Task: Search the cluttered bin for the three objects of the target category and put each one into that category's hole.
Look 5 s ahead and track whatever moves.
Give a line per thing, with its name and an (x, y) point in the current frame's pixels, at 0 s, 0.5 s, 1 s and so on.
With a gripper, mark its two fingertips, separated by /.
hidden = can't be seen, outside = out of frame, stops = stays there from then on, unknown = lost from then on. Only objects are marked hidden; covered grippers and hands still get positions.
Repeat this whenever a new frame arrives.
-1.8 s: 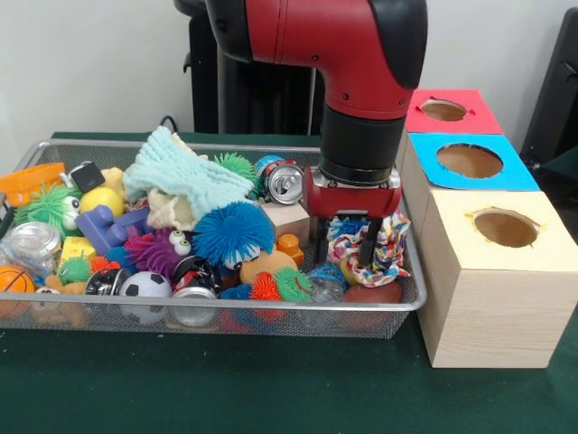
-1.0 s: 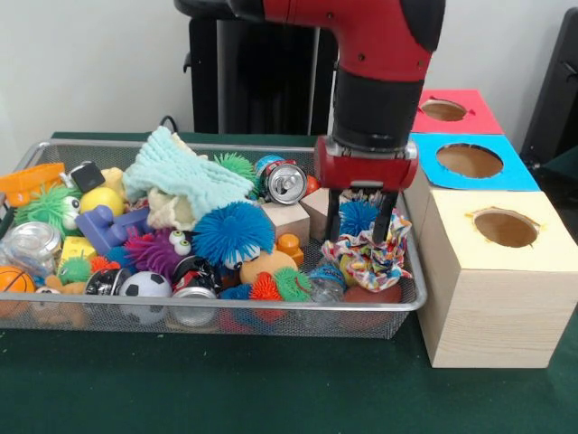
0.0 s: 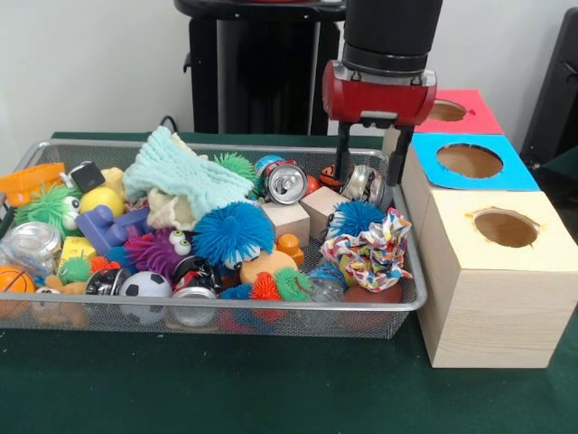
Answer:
gripper: (378, 186)/(341, 184) (357, 214)/(322, 213) (341, 230)/(306, 228) (349, 236)/(315, 235) (358, 253)/(324, 252) (370, 265)/(335, 265) (370, 262)/(334, 262) (372, 251)/(334, 250) (351, 263)/(314, 262) (339, 264)/(302, 262) (331, 282)/(294, 281)

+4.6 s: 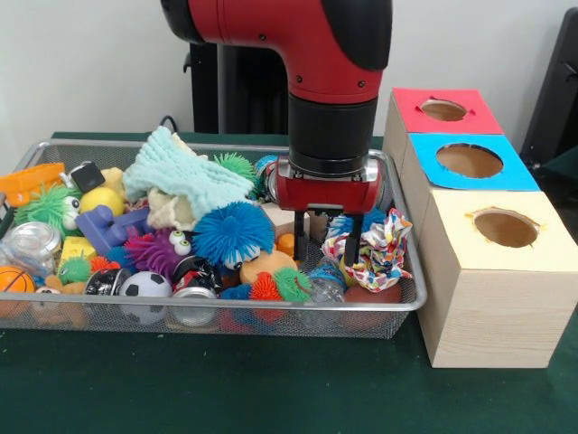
crushed plastic bottle with blue label: (323, 293) (323, 293) (323, 293) (324, 292) (325, 291) (325, 290) (323, 279) (322, 275) (322, 276) stops
gripper: (337, 264)/(301, 263) (330, 286)/(293, 284) (329, 301)/(293, 299) (337, 300)/(301, 299) (346, 303)/(310, 302) (345, 299)/(310, 298) (339, 286)/(305, 285) (334, 280)/(300, 278) (334, 285)/(300, 283) (337, 296)/(302, 295) (323, 303)/(310, 303)

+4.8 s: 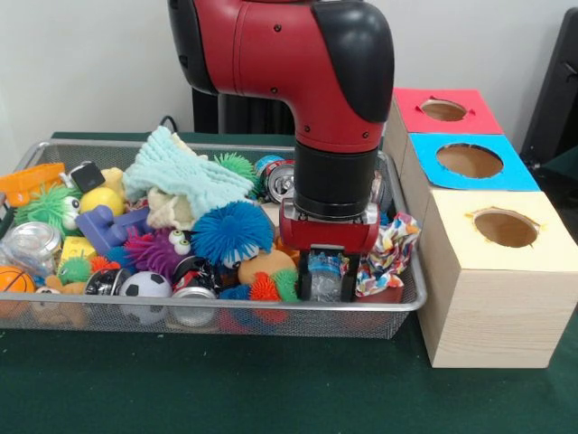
crumpled colorful paper: (380, 254) (379, 253) (375, 250) (372, 243) (369, 230) (365, 216) (364, 214) (367, 208) (368, 205) (371, 201) (370, 195)
crushed plastic bottle with blue label: (325, 279) (325, 280) (325, 279) (323, 275) (322, 267) (324, 261) (323, 257) (320, 258) (320, 256) (321, 240) (322, 221)
brown toy football: (372, 304) (373, 303) (373, 300) (371, 295) (370, 290) (370, 289) (370, 291) (370, 291) (369, 291) (368, 291) (369, 296)
multicolored spiky caterpillar toy: (261, 300) (262, 301) (262, 301) (261, 300) (264, 297) (270, 300) (275, 308) stops
crushed red and black soda can: (284, 182) (284, 182) (284, 182) (284, 182) (282, 181) (277, 179) (272, 177) (270, 175) (268, 174) (269, 181) (271, 188)
gripper: (333, 302)/(305, 301) (316, 305)/(316, 305) (331, 305)/(304, 304) (336, 301)/(302, 300) (333, 284)/(299, 282) (337, 268)/(303, 267) (337, 269)/(304, 268) (330, 280)/(298, 279) (329, 282)/(297, 281) (330, 260)/(297, 258) (336, 211)/(303, 210)

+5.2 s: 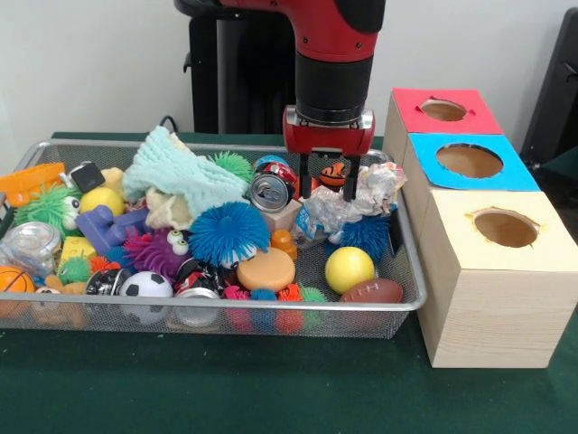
crumpled colorful paper: (368, 193) (363, 191) (363, 199) (360, 204) (357, 201) stops
crushed plastic bottle with blue label: (322, 217) (319, 222) (322, 235) (320, 238) (319, 239) (322, 238) (324, 238) (322, 247) (322, 266) (322, 269) (322, 270)
yellow ball: (350, 270) (348, 270) (345, 274) (345, 273) (344, 274) (343, 275) (345, 274) (348, 274) (363, 271) stops
gripper: (338, 198)/(306, 196) (339, 196)/(308, 195) (336, 221)/(306, 221) (332, 237)/(303, 236) (334, 236)/(304, 235) (352, 217)/(319, 217) (372, 227)/(338, 228) (368, 272)/(332, 273) (361, 297)/(325, 298) (361, 295)/(326, 295) (363, 256)/(328, 257)

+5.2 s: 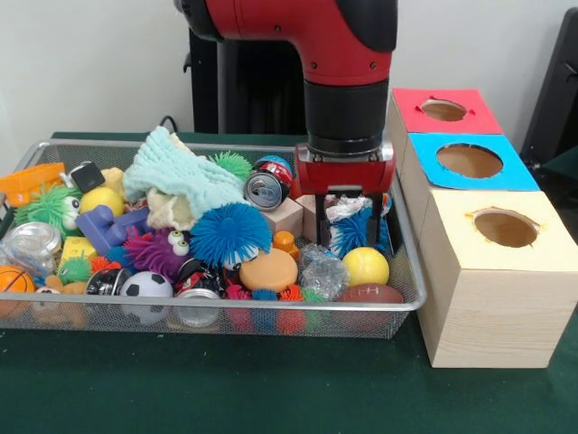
crushed plastic bottle with blue label: (322, 270) (322, 270) (316, 261) (310, 250) (308, 245) (309, 246) (309, 247) (311, 254) (314, 254) (320, 257) (320, 269)
gripper: (360, 246)/(325, 247) (325, 231)/(292, 231) (303, 247)/(271, 248) (320, 240)/(290, 242) (326, 222)/(294, 223) (324, 202)/(291, 203) (321, 227)/(288, 228) (321, 245)/(288, 246) (324, 249)/(291, 250) (344, 237)/(310, 239) (360, 211)/(324, 212)

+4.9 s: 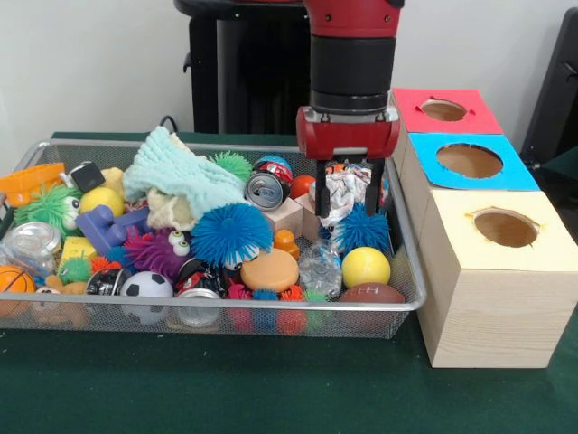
gripper: (360, 213)/(324, 214) (351, 212)/(316, 213) (342, 221)/(309, 222) (343, 227)/(311, 229) (351, 238)/(321, 240) (350, 241)/(319, 243) (329, 238)/(296, 239) (324, 253)/(290, 254) (337, 259)/(304, 261) (348, 261)/(315, 263) (344, 285)/(311, 287)

